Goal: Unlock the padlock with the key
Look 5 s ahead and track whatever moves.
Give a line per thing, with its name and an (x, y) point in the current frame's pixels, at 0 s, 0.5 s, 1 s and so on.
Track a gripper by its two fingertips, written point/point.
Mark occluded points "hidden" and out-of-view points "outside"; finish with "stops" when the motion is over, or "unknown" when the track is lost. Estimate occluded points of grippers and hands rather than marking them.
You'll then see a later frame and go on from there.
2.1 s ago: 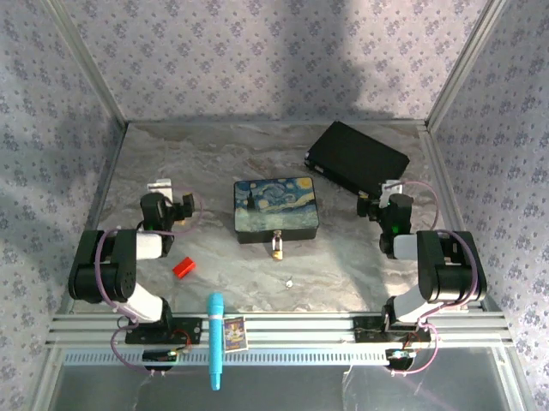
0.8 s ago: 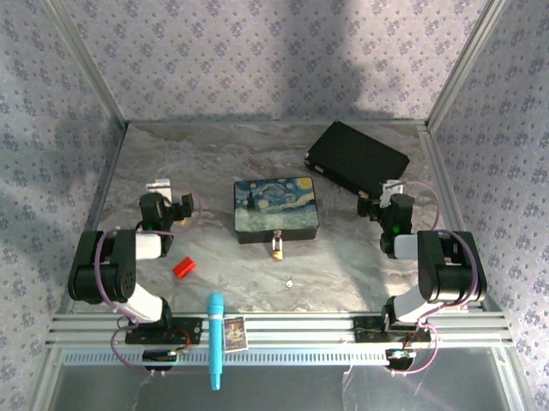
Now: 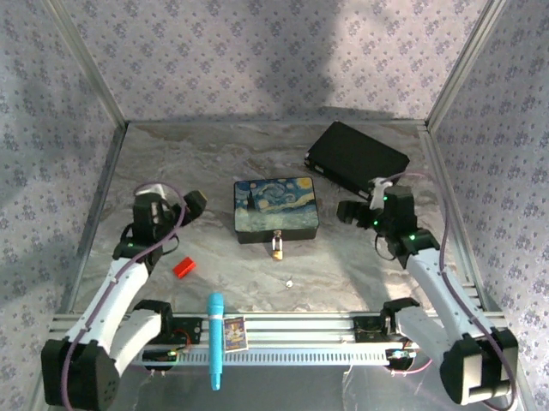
small silver key: (289, 282) (289, 282) hidden hidden hidden hidden hidden hidden (296, 267) (290, 252) (285, 241)
robot's left gripper: (178, 211)/(199, 197) (231, 252)/(254, 245) (240, 259)/(264, 251) (246, 258)/(271, 251) (249, 257)/(274, 250) (250, 257)/(275, 250) (250, 257)/(275, 250) (252, 256)/(277, 249) (270, 249)/(286, 244) (285, 239)/(291, 237) (280, 237)/(280, 237)
robot's right gripper: (342, 205)/(368, 207) (305, 269)/(326, 267) (279, 274)/(297, 271) (290, 282)/(303, 279) (292, 288)/(303, 286) (289, 290)/(300, 287) (290, 295)/(298, 293) (298, 293)/(298, 292) (303, 266)/(304, 266) (289, 255)/(290, 255) (281, 250)/(291, 250)

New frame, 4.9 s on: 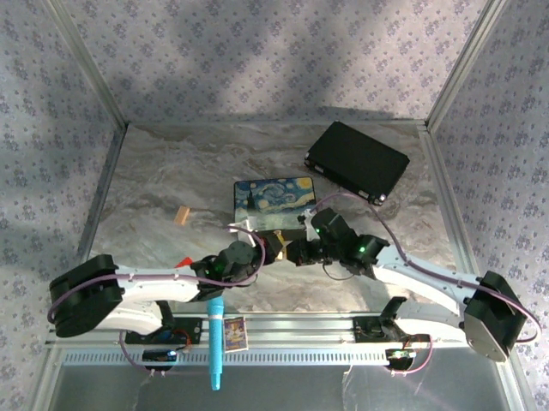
brass padlock: (278, 248) (277, 249) (277, 249) (277, 249) (277, 249) (277, 249) (277, 249) (277, 249) (276, 248) (273, 246) (268, 241)
small silver key: (286, 247) (280, 223) (272, 224) (272, 229) (273, 229) (288, 234) (303, 250) (306, 255) (305, 257) (297, 259) (288, 255)
robot's left gripper: (281, 238)/(281, 238) (274, 220)/(274, 220) (274, 217)/(274, 217) (273, 216)/(273, 216) (273, 217)/(273, 217) (250, 230)/(270, 223) (265, 252)/(282, 251) (276, 248)/(287, 247) (279, 250)/(284, 250) (278, 247)/(281, 246) (272, 243)/(274, 241)
robot's right gripper: (285, 252)/(286, 252) (284, 214)/(292, 217) (274, 222)/(276, 222) (275, 230)/(276, 230) (276, 231)/(276, 231) (296, 236)/(296, 236) (308, 252)/(308, 252) (311, 256)/(311, 256) (310, 258)/(310, 258) (302, 259)/(302, 259) (292, 254)/(292, 254)

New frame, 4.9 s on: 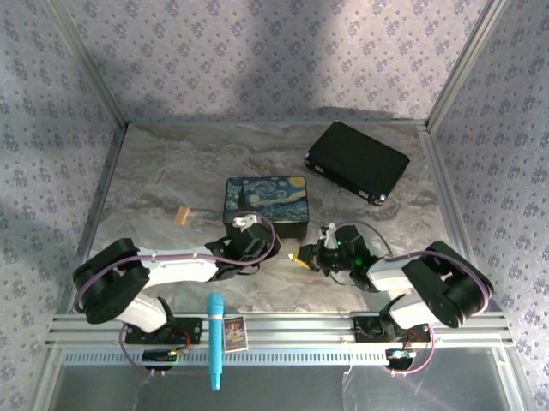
small silver key: (290, 256) (281, 252) (279, 248) (277, 245) (277, 243) (277, 242) (277, 239) (284, 247) (292, 259) (292, 260) hidden
robot's left gripper: (274, 242)/(276, 241) (268, 238)/(270, 236) (269, 237)/(271, 235) (268, 234)/(270, 233) (269, 234)/(270, 232) (269, 234)/(270, 232) (272, 235)/(273, 233) (270, 243)/(272, 241) (271, 246)/(275, 242) (263, 253)/(274, 242) (251, 255)/(264, 244)
robot's right gripper: (294, 256)/(294, 256) (284, 251)/(284, 251) (282, 249)/(282, 249) (281, 245)/(281, 245) (283, 243)/(283, 243) (282, 243)/(282, 243) (282, 233)/(282, 234) (284, 242)/(284, 242) (294, 236)/(294, 236) (289, 253)/(295, 252) (287, 257)/(294, 255)

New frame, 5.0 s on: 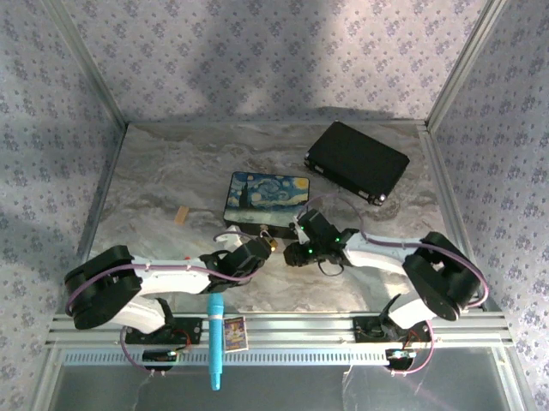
robot's right gripper: (287, 257)/(294, 255) (292, 269)/(303, 266) (291, 254)/(299, 251) (289, 263)/(295, 260) (293, 269)/(300, 266) (290, 265)/(295, 261) (290, 267)/(294, 264) (294, 269)/(294, 269) (292, 273)/(298, 270) (292, 275)/(300, 271) (298, 272)/(298, 272)

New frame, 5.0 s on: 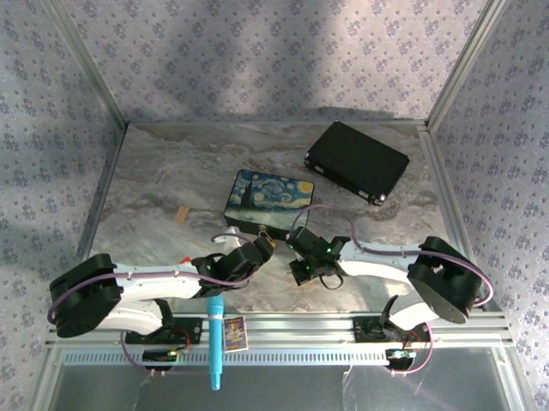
small silver key: (291, 271) (288, 259) (284, 251) (283, 250) (282, 249) (280, 248) (274, 216) (271, 215) (272, 216) (271, 216) (274, 220)
robot's left gripper: (251, 257)/(267, 245) (262, 258)/(274, 245) (287, 258)/(290, 235) (290, 246)/(290, 234) (284, 242)/(284, 240) (277, 233)/(277, 233) (274, 203)/(274, 203) (273, 200)/(273, 200) (271, 205)/(271, 205) (271, 204)/(271, 204) (246, 205)/(255, 202)
robot's right gripper: (297, 272)/(298, 272) (291, 259)/(291, 259) (286, 250)/(287, 250) (287, 251)/(288, 251) (290, 253)/(290, 253) (284, 250)/(299, 246) (279, 213)/(283, 213) (276, 215)/(276, 215) (276, 217)/(277, 217) (274, 216)/(274, 216) (280, 221)/(280, 221)

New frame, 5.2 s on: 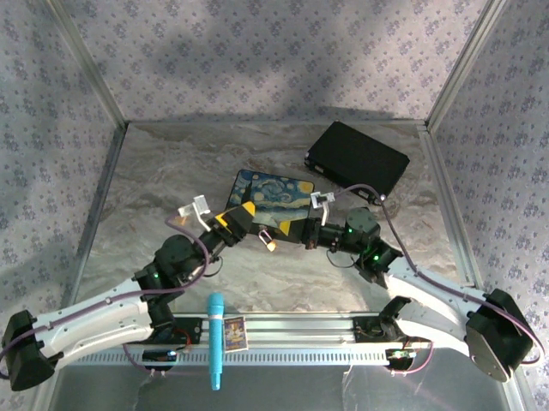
small silver key: (277, 223) (291, 238) (297, 244) (299, 247) (299, 248) (297, 252) (291, 252) (288, 251) stops
robot's left gripper: (240, 210)/(253, 205) (245, 237)/(262, 230) (256, 244)/(274, 238) (261, 244)/(273, 240) (264, 245)/(272, 243) (270, 246)/(276, 243) (274, 248)/(278, 242) stops
robot's right gripper: (281, 225)/(282, 225) (297, 243)/(297, 243) (299, 247)/(300, 247) (304, 250)/(304, 250) (303, 250)/(303, 250) (302, 259)/(302, 259) (296, 254)/(296, 254) (293, 253)/(293, 253) stops

